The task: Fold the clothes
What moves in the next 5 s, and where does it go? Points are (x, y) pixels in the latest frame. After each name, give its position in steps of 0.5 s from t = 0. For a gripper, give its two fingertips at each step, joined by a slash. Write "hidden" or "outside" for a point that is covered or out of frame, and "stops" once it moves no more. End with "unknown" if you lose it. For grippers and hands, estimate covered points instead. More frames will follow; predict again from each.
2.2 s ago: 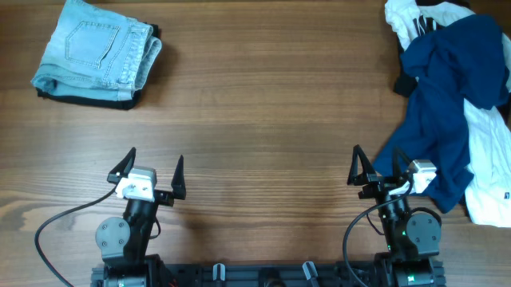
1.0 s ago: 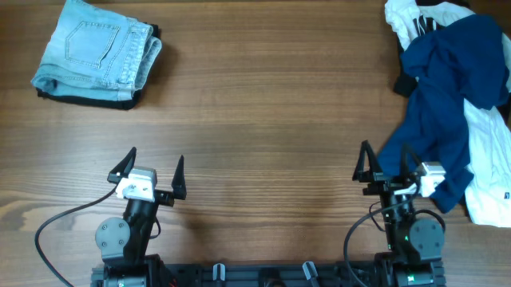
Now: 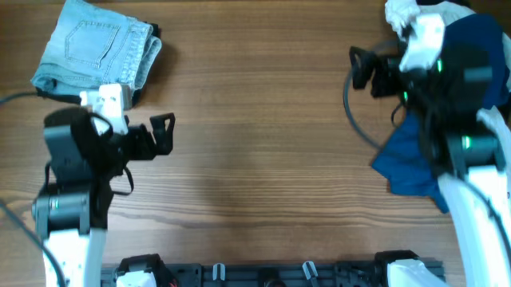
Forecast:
blue t-shirt: (443, 110) (443, 110) (443, 110) (443, 110) (443, 110) (428, 97) (430, 97) (430, 97) (423, 98) (383, 100) (312, 128)
robot's left gripper: (130, 117)/(172, 116) (147, 124)/(182, 117) (148, 125)/(182, 117) (148, 125)/(182, 117) (146, 117)/(181, 111) (112, 100)/(149, 91) (92, 115)/(129, 100) (104, 122)/(138, 106) (104, 122)/(138, 106) (76, 109)/(112, 92) (53, 120)/(87, 98)
robot's right gripper: (351, 49)/(396, 43) (440, 26)/(480, 36) (494, 78)/outside (495, 79)/(507, 86) (496, 58)/(496, 58) (280, 36)/(280, 36) (306, 69)/(336, 69) (317, 84)/(346, 84) (327, 89)/(327, 89) (238, 88)/(238, 88) (170, 177)/(186, 161)

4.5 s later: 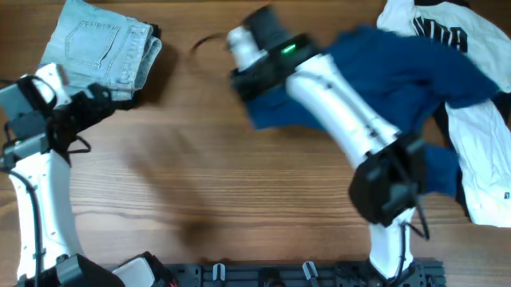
blue t-shirt: (383, 100) (312, 128) (274, 143) (273, 141) (261, 143) (249, 145) (236, 147) stops
robot's left gripper: (76, 109)/(112, 92) (53, 120)/(87, 98) (159, 76)/(195, 78) (195, 67)/(225, 71) (220, 89)/(228, 90) (122, 114)/(124, 113) (120, 119)/(150, 108) (120, 119)/(150, 108) (117, 119)/(156, 107) (127, 106)/(166, 94) (129, 105)/(167, 93)
robot's right gripper: (238, 88)/(238, 88) (170, 177)/(186, 161) (294, 59)/(322, 57) (307, 55)/(336, 54) (307, 56)/(338, 55) (308, 58)/(341, 57) (284, 81)/(307, 80) (277, 81)/(279, 81) (272, 73)/(294, 69) (271, 76)/(294, 70) (270, 72)/(293, 66)

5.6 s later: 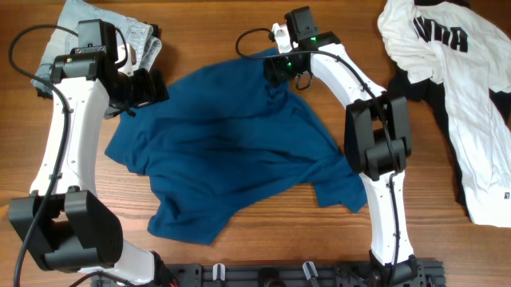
blue t-shirt: (236, 147) (236, 147) (236, 145) (237, 142) (238, 138) (239, 134) (239, 134) (239, 134) (241, 129) (241, 128) (238, 132)
robot's left gripper: (129, 105)/(167, 93) (129, 105)/(166, 93) (129, 103)/(166, 91) (128, 94)/(166, 82) (128, 92)/(166, 80) (132, 102)/(169, 89) (138, 105)/(173, 89) (138, 105)/(174, 89) (135, 105)/(171, 90) stops
robot's right gripper: (266, 77)/(289, 69) (263, 69)/(286, 60) (271, 56)/(271, 56) (257, 7)/(257, 7) (237, 19)/(269, 6) (310, 52)/(357, 45) (343, 116)/(391, 119) (334, 150)/(367, 158) (348, 155)/(349, 155) (346, 152)/(346, 152) (303, 167)/(337, 169)

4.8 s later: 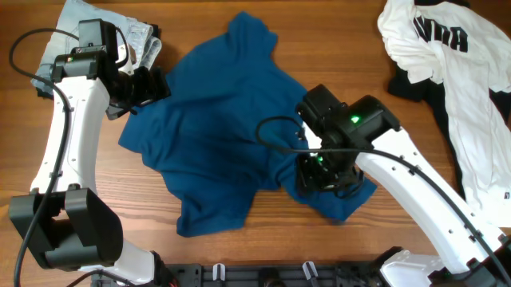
blue t-shirt: (238, 132) (238, 132) (237, 132) (239, 129) (244, 124) (247, 120) (247, 120) (249, 121) (254, 121) stops
robot's left gripper: (133, 106)/(169, 91) (132, 102)/(169, 88) (132, 102)/(169, 88) (132, 100)/(168, 86) (132, 101)/(168, 87) (132, 101)/(168, 86) (132, 100)/(168, 86) (134, 120)/(171, 105) (141, 126)/(179, 113) (183, 147)/(224, 147) (209, 141)/(248, 133)
robot's right gripper: (300, 191)/(321, 189) (347, 159)/(378, 172) (355, 178)/(374, 192) (361, 144)/(361, 144) (365, 57)/(398, 72) (349, 97)/(371, 99) (365, 120)/(365, 120) (404, 151)/(405, 151) (353, 123)/(375, 132) (370, 117)/(398, 125) (366, 121)/(395, 129)

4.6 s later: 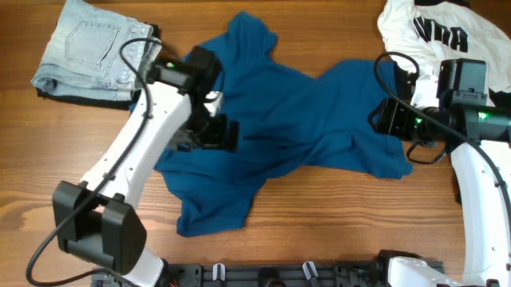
blue t-shirt: (256, 121) (256, 121) (256, 121) (256, 121) (256, 121) (256, 121) (256, 121) (261, 117) (269, 110) stops
robot's left gripper: (192, 149)/(233, 150) (208, 151)/(246, 141) (203, 156)/(239, 144) (185, 184)/(221, 170) (176, 228)/(213, 210) (183, 234)/(218, 215) (184, 237)/(216, 216) (202, 199)/(203, 199) (156, 131)/(156, 130) (151, 129)/(151, 129) (151, 129)/(152, 129)
robot's right gripper: (370, 118)/(398, 126) (366, 121)/(396, 128) (369, 126)/(398, 136) (368, 121)/(397, 132) (368, 118)/(398, 130) (365, 118)/(395, 129) (365, 118)/(394, 130) (366, 131)/(392, 144) (364, 140)/(390, 154) (360, 172)/(380, 182) (365, 168)/(374, 173)

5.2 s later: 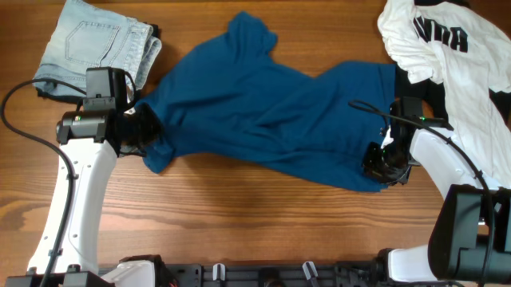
blue t-shirt: (268, 110) (268, 110) (267, 110) (266, 110) (265, 111) (265, 111) (265, 111) (265, 111) (265, 108) (269, 104) (266, 130)
robot's left gripper: (151, 130)/(152, 130) (151, 134)/(151, 134) (148, 138)/(148, 137) (157, 135)/(158, 135) (158, 133)/(158, 132) (157, 130)/(158, 130) (157, 128)/(158, 128) (157, 128)/(158, 128) (157, 128)/(158, 128) (147, 135)/(148, 134) (146, 154)/(147, 153)
robot's right gripper: (365, 174)/(374, 178) (390, 139)/(391, 139) (402, 137)/(422, 148) (353, 133)/(378, 143) (356, 139)/(375, 147) (358, 139)/(370, 144) (354, 141)/(368, 147) (355, 137)/(367, 143) (369, 132)/(370, 132) (430, 143)/(430, 143) (441, 174)/(441, 174)

